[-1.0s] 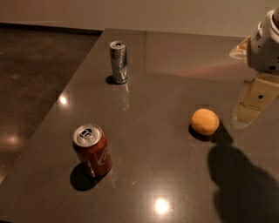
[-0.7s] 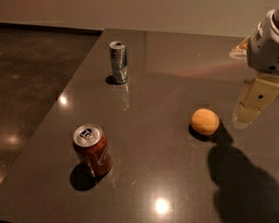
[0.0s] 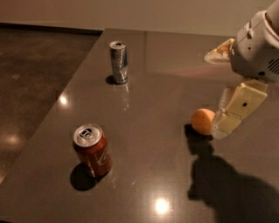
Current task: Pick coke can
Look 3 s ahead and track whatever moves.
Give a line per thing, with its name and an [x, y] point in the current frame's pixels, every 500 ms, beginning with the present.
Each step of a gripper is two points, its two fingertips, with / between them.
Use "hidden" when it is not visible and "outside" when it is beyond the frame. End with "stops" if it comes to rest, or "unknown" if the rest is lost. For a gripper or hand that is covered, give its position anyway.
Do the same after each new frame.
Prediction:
robot gripper: [216, 135]/[205, 59] [175, 154]/[165, 69] [129, 166]/[126, 77] [98, 176]/[100, 89] [84, 183]/[85, 99] [86, 179]/[88, 109] [85, 163]/[88, 127]

